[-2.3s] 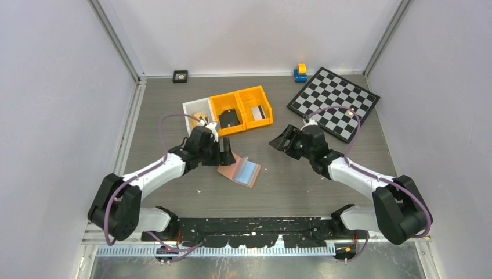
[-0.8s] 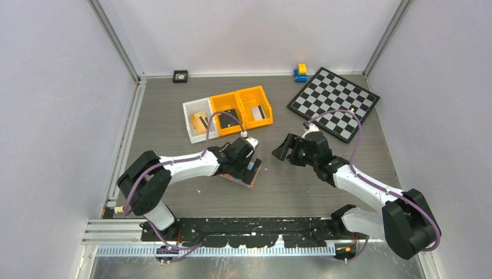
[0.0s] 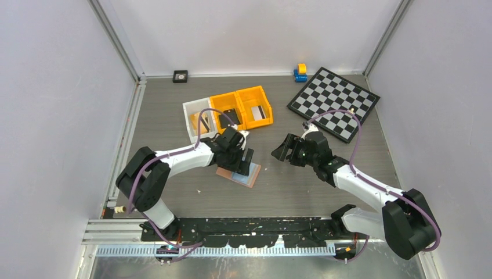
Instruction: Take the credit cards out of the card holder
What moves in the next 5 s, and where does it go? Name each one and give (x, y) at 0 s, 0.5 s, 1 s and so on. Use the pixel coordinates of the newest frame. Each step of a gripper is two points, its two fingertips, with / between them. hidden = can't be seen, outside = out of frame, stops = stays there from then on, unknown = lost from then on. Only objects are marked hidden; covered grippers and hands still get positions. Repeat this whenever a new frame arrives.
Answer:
pinkish-brown card holder: (239, 172) (239, 172) (239, 172) (239, 172) (238, 171) (238, 169) (237, 165) (236, 162) (236, 153) (240, 152) (245, 154)
gold credit card with black stripe: hidden hidden hidden hidden (250, 173) (249, 170) (247, 166) (245, 162) (245, 153) (248, 151) (254, 153)
robot's left gripper: (233, 170)/(249, 174) (233, 169)/(249, 175) (231, 167)/(251, 173) (231, 172)/(249, 180) (234, 172)/(246, 177) (237, 172)/(242, 173) (238, 172)/(241, 171) (236, 166)/(237, 165) (234, 156)/(234, 155) (235, 154)/(236, 153) (219, 154)/(228, 151)
robot's right gripper: (273, 153)/(286, 157) (272, 154)/(286, 157) (270, 142)/(282, 147) (271, 146)/(283, 152) (271, 147)/(283, 152) (265, 149)/(275, 153) (253, 160)/(260, 162) (251, 157)/(264, 162) (245, 157)/(256, 164) (245, 154)/(246, 155) (254, 158)/(255, 158)

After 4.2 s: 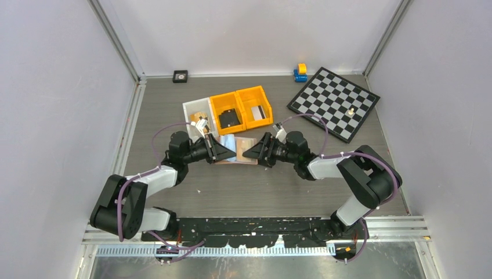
pinkish-brown card holder: (237, 150) (242, 153) (247, 155) (246, 154) (245, 150) (241, 150) (239, 150) (240, 153) (242, 158) (245, 161) (246, 163)
gold credit card with black stripe: (245, 150) (251, 152) (256, 153) (255, 152) (255, 150) (250, 150) (247, 150) (247, 153) (248, 158) (250, 160) (253, 163)
robot's left gripper: (235, 154)/(235, 153) (231, 156)/(234, 154) (214, 158)/(228, 155) (221, 162)/(236, 160) (234, 160)/(243, 159) (236, 157)/(236, 157) (234, 157)/(234, 157) (234, 157)/(235, 157) (240, 164)/(241, 164) (243, 167)/(244, 167) (245, 171)/(246, 171)
robot's right gripper: (243, 154)/(250, 160) (249, 156)/(249, 156) (255, 160)/(255, 160) (254, 158)/(255, 158) (254, 156)/(255, 156) (250, 156)/(253, 156) (253, 154)/(254, 154) (254, 155)/(255, 155) (252, 160)/(253, 160) (256, 162)/(257, 162) (250, 163)/(258, 163)

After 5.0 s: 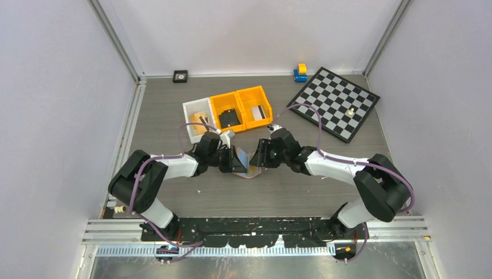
pinkish-brown card holder: (246, 163) (248, 164) (250, 166) (249, 167) (248, 167) (249, 165) (249, 160) (250, 155) stops
gold credit card with black stripe: (253, 163) (254, 163) (254, 164) (251, 166) (245, 169) (247, 166) (245, 161) (244, 156) stops
robot's left gripper: (245, 170)/(246, 170) (246, 171)/(247, 171) (241, 171)/(252, 171) (237, 167)/(249, 163) (236, 167)/(245, 162) (234, 161)/(235, 160) (232, 162)/(238, 158) (219, 154)/(232, 152) (220, 160)/(232, 155) (226, 156)/(234, 152) (221, 154)/(228, 150)
robot's right gripper: (250, 163)/(258, 164) (252, 165)/(255, 165) (257, 165)/(257, 165) (256, 164)/(257, 163) (254, 164)/(255, 164) (258, 163)/(259, 163) (256, 160)/(257, 160) (260, 155)/(261, 155) stops

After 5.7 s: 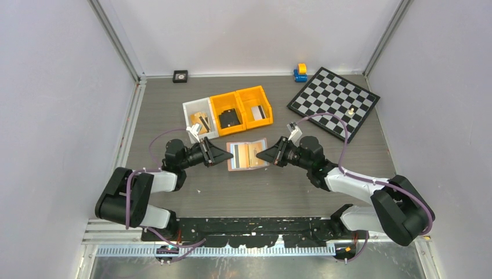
robot's right gripper: (258, 155)/(258, 156) (258, 156)/(258, 156) (267, 148)/(274, 150) (261, 150)/(266, 151) (251, 155)/(254, 156) (249, 155)/(252, 156) (247, 155)/(250, 157) (247, 154)/(248, 155) (249, 153)/(249, 154) (254, 151)/(254, 151) (252, 150)/(254, 151)

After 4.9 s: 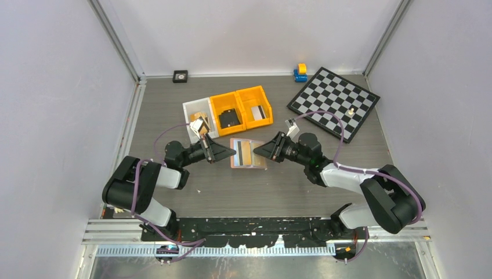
pinkish-brown card holder: (248, 153) (247, 154) (248, 157) (249, 162) (250, 165) (250, 165) (251, 162) (251, 158) (250, 155) stops
gold credit card with black stripe: (244, 153) (244, 153) (245, 156) (244, 161) (244, 164) (244, 165) (245, 161) (245, 157) (244, 154) stops
robot's left gripper: (236, 151)/(236, 151) (236, 151)/(236, 151) (236, 154)/(236, 154) (237, 160)/(237, 160) (235, 164)/(235, 163) (237, 165)/(240, 163) (241, 162)/(241, 162) (241, 156)/(241, 155) (240, 154)/(240, 154) (238, 153)/(239, 152) (236, 152)/(236, 152)
robot's right gripper: (254, 150)/(256, 151) (250, 151)/(253, 153) (255, 151)/(260, 153) (259, 159)/(262, 160) (257, 161)/(257, 161) (254, 161)/(254, 161) (253, 161)/(256, 162) (248, 155)/(252, 157) (244, 154)/(246, 156) stops

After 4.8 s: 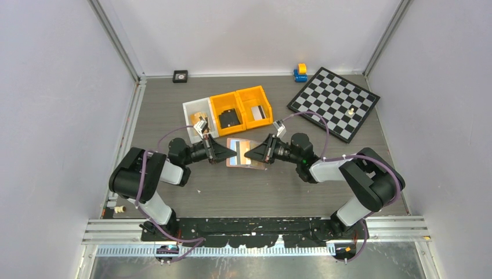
pinkish-brown card holder: (247, 153) (245, 153) (238, 150) (235, 150) (229, 153) (216, 159) (212, 163) (215, 164) (220, 161) (232, 151) (241, 144)
gold credit card with black stripe: (243, 153) (242, 153) (245, 150) (249, 150) (254, 134) (224, 125) (207, 122) stops
robot's left gripper: (236, 153)/(236, 152) (235, 152)/(235, 152) (230, 149)/(230, 149) (229, 149)/(229, 149) (223, 151)/(224, 151) (206, 160)/(207, 159) (205, 166)/(206, 165) (206, 166)/(207, 166) (210, 162)/(211, 162) (231, 146)/(232, 146) (237, 145)/(238, 145)
robot's right gripper: (245, 155)/(245, 155) (245, 154)/(245, 154) (248, 151)/(248, 152) (251, 152)/(251, 152) (260, 138)/(260, 138) (225, 120)/(225, 120) (205, 119)/(205, 119) (210, 119)/(221, 119) (246, 126)/(265, 127) (262, 146)/(282, 146) (266, 145)/(282, 146)

